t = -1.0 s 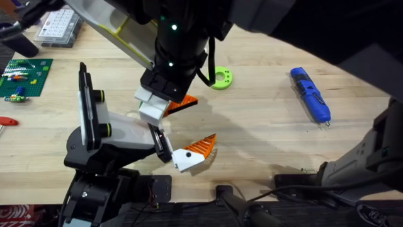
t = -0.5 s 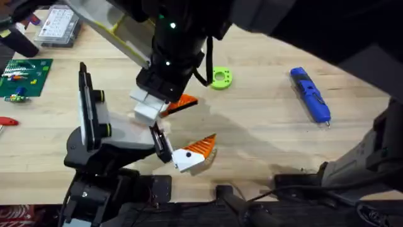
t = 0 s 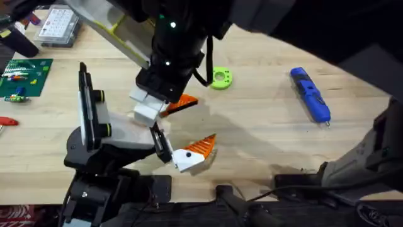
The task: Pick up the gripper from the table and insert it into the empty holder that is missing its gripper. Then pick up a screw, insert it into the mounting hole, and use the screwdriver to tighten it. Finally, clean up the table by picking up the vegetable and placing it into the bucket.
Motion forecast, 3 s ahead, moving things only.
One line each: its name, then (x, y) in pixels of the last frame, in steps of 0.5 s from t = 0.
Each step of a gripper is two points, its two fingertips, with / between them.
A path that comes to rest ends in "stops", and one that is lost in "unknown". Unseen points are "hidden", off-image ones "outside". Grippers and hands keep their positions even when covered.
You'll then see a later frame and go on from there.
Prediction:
right gripper: (156, 122)/(150, 114) (157, 120)/(152, 112) (160, 116)/(155, 108) (163, 113)/(157, 105) stops

